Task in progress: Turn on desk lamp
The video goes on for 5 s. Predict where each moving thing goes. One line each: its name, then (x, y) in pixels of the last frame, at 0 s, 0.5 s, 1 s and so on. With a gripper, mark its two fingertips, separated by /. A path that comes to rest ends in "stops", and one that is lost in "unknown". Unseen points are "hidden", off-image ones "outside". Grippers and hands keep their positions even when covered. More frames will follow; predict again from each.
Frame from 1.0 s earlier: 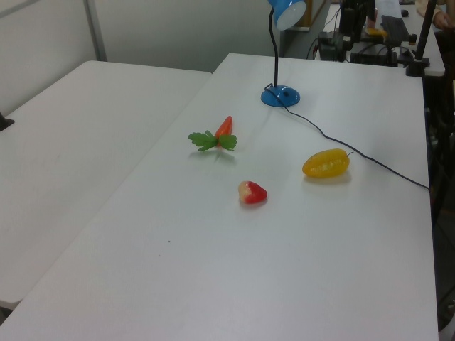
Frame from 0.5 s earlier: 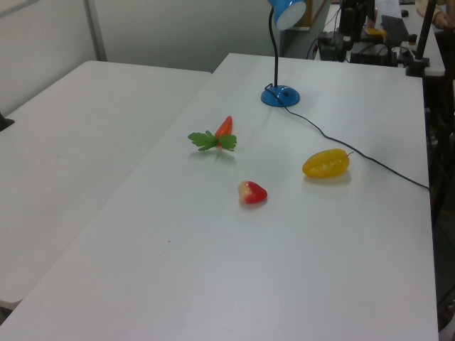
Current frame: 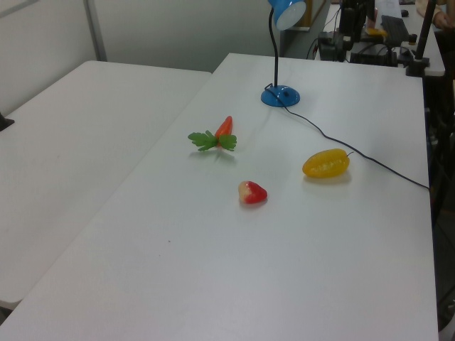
gripper: (355, 42)/(347, 50) (355, 49)/(347, 55) (347, 54)/(347, 54) (331, 57)/(331, 57) (318, 66)/(318, 66) (302, 81)/(302, 81) (298, 86)/(298, 86) (292, 85)/(292, 85) (289, 87)/(289, 87) (285, 88)/(285, 88) (285, 90)/(285, 90)

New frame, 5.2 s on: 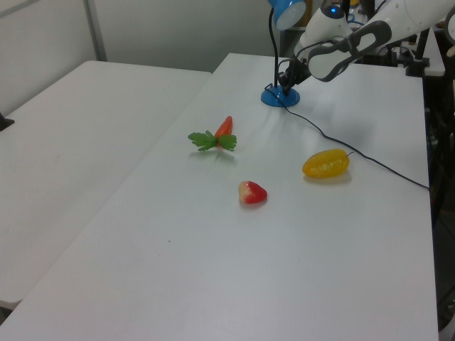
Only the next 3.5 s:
gripper: (285, 91)/(285, 92) (285, 92)/(284, 92) (281, 90)/(281, 91) (288, 78)/(288, 78) (304, 75)/(303, 75) (314, 76)/(314, 76) (332, 69)/(325, 77) (341, 59)/(332, 72)

